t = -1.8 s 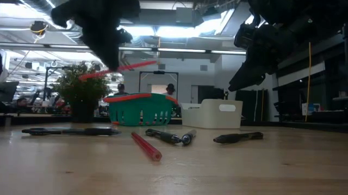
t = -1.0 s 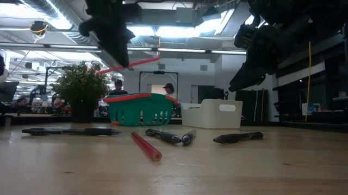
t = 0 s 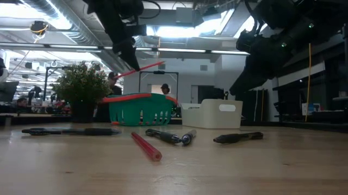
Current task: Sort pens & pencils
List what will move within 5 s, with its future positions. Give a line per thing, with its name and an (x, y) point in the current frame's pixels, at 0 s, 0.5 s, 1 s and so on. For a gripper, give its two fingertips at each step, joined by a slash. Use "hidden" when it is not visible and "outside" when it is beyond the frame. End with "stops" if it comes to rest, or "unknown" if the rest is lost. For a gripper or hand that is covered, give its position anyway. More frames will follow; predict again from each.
red pencil: (139, 70) (138, 77) (133, 83) (136, 89) (138, 92) hidden hidden hidden hidden hidden hidden
robot's left gripper: (139, 70)/(139, 71) (137, 78)/(137, 78) (133, 84)/(133, 84) (138, 88)/(138, 88) (137, 95)/(137, 95) (139, 101)/(139, 101) (139, 100)/(139, 100) (148, 64)/(147, 61) (152, 54)/(149, 51) (138, 100)/(129, 101) (151, 100)/(140, 102)
robot's right gripper: (230, 92)/(231, 94) (230, 92)/(230, 94) (226, 91)/(228, 93) (224, 90)/(226, 92) (225, 91)/(227, 93) (225, 91)/(227, 93) (225, 91)/(226, 93) (226, 92)/(227, 94) (226, 91)/(228, 94) (230, 92)/(231, 95) (236, 93)/(237, 98)

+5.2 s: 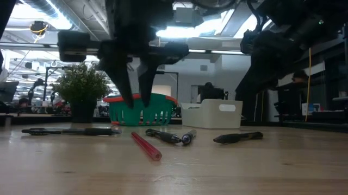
red pencil: (146, 146) (146, 146) (146, 146) (146, 146) (152, 145) (158, 145) (155, 135) (152, 126) (146, 121) (151, 92) (157, 72)
robot's left gripper: (146, 105)/(134, 106) (147, 118)/(133, 120) (144, 146)/(129, 148) (139, 153)/(126, 154) (137, 155)/(130, 155) (132, 155)/(131, 155) (134, 152)/(133, 152) (138, 125)/(137, 125) (135, 116)/(135, 116) (134, 98)/(133, 98) (153, 67)/(153, 67)
robot's right gripper: (236, 93)/(238, 98) (239, 92)/(240, 97) (239, 94)/(240, 99) (240, 93)/(241, 99) (241, 92)/(242, 99) (241, 92)/(242, 98) (241, 92)/(242, 98) (242, 94)/(243, 99) (244, 95)/(244, 101) stops

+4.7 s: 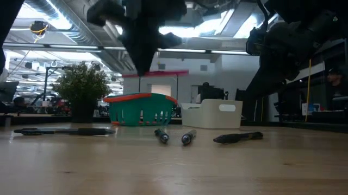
red pencil: (156, 74) (158, 70) (155, 72) (146, 80) hidden hidden hidden hidden hidden hidden hidden
robot's left gripper: (143, 76)/(143, 76) (155, 71)/(154, 71) (149, 68)/(149, 68) (141, 80)/(141, 80) (138, 86)/(138, 86) (134, 85)/(134, 85) (133, 69)/(133, 69) (121, 67)/(121, 67) (115, 57)/(115, 57) (112, 53)/(112, 53) (112, 53)/(112, 53)
robot's right gripper: (245, 97)/(245, 102) (245, 97)/(246, 103) (247, 103)/(248, 108) (247, 107)/(248, 111) (247, 107)/(248, 111) (242, 105)/(245, 108) (232, 93)/(230, 96) (230, 78)/(226, 83) (234, 112)/(222, 112) (256, 143)/(240, 140) (250, 155)/(245, 153)

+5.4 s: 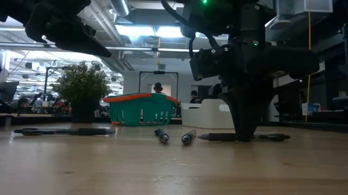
black pen: (189, 137) (183, 137) (179, 136) stops
black pen: (244, 138) (222, 98) (207, 74) (208, 78) (211, 89) hidden hidden hidden hidden hidden hidden
robot's left gripper: (111, 55)/(110, 55) (109, 59)/(108, 59) (109, 59)/(108, 59) (106, 65)/(106, 65) (103, 73)/(103, 73) (103, 73)/(103, 73) (104, 71)/(104, 71) (104, 71)/(104, 72) (104, 72)/(104, 72) (104, 73)/(103, 73) (101, 73)/(101, 73)
robot's right gripper: (243, 149)/(241, 148) (211, 94)/(210, 94) (206, 75)/(207, 74) (206, 76)/(206, 76) (208, 87)/(209, 87) (210, 94)/(211, 95) (211, 109)/(211, 109) (208, 108)/(209, 108) (208, 105)/(212, 106) (196, 81)/(201, 87) (191, 78)/(198, 83)

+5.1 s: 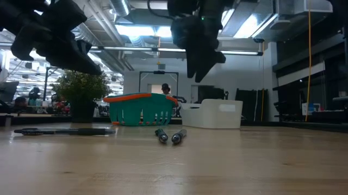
black pen: (179, 136) (179, 136) (179, 136) (179, 136) (181, 137) (195, 137) (202, 136) (209, 122) (204, 96) (207, 109) (212, 131)
robot's left gripper: (101, 74)/(100, 74) (97, 80)/(96, 80) (91, 81)/(91, 81) (80, 80)/(79, 80) (73, 79)/(72, 79) (72, 80)/(71, 80) (72, 81)/(70, 81) (71, 82)/(70, 82) (70, 84)/(68, 84) stops
robot's right gripper: (190, 77)/(197, 82) (180, 71)/(191, 80) (174, 99)/(190, 106) (173, 132)/(190, 136) (184, 142)/(198, 144) (196, 150)/(203, 151) (199, 150)/(202, 150) (201, 134)/(203, 134) (194, 96)/(195, 96) (195, 74)/(195, 74) (197, 72)/(198, 73)

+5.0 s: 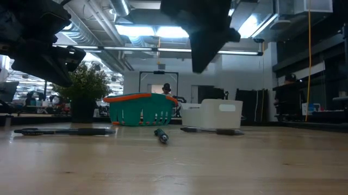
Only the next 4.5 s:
black pen: (212, 131) (212, 131) (212, 131) (212, 131) (212, 131) (211, 131) (212, 116) (212, 97) (213, 67) (221, 71)
robot's right gripper: (197, 72)/(198, 73) (204, 106)/(214, 105) (207, 128)/(216, 125) (207, 141)/(215, 140) (210, 142)/(216, 141) (214, 142)/(216, 142) (212, 129)/(214, 129) (208, 106)/(209, 106) (209, 64)/(210, 64) (219, 73)/(220, 73)

